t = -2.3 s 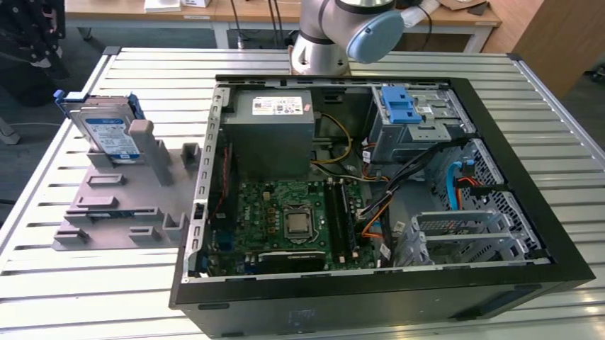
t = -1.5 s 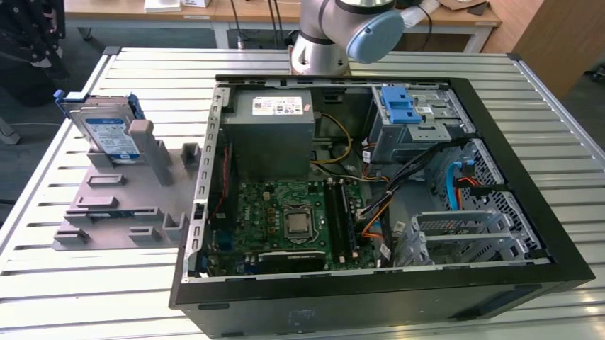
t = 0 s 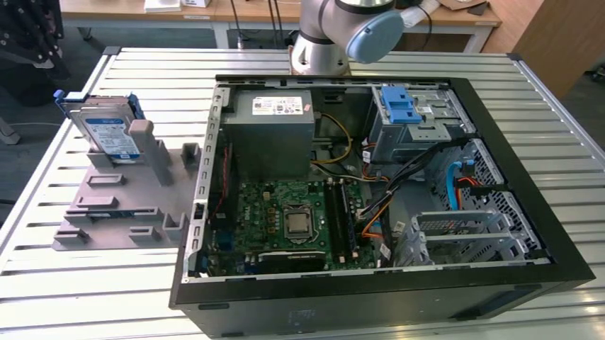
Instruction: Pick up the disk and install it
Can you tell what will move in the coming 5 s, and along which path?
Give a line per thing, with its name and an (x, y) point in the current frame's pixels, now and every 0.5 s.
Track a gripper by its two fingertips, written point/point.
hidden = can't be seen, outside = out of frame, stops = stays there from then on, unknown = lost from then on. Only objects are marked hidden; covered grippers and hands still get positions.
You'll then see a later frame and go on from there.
gripper: (64, 78)/(64, 79) (67, 75)/(67, 76) (67, 75)/(67, 76) (67, 75)/(67, 76) (68, 75)/(67, 77) (72, 72)/(64, 82) (78, 73)/(63, 90) (80, 77)/(65, 95) (81, 81)/(66, 99) stops

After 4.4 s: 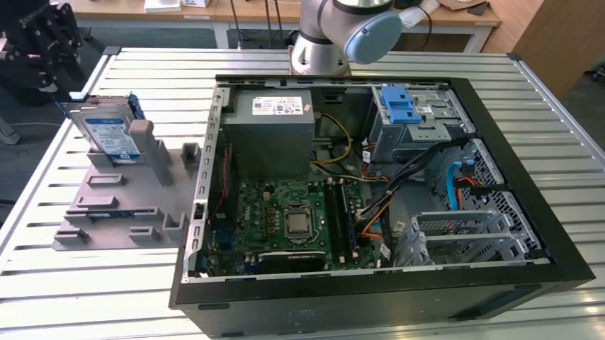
gripper: (81, 83)/(67, 101) (81, 85)/(67, 104) (81, 85)/(67, 104) (82, 88)/(69, 107) (81, 90)/(68, 108) (83, 93)/(70, 111) (86, 97)/(73, 115) (87, 98)/(74, 116) (87, 99)/(75, 117) (89, 102)/(77, 120) (92, 105)/(80, 123)

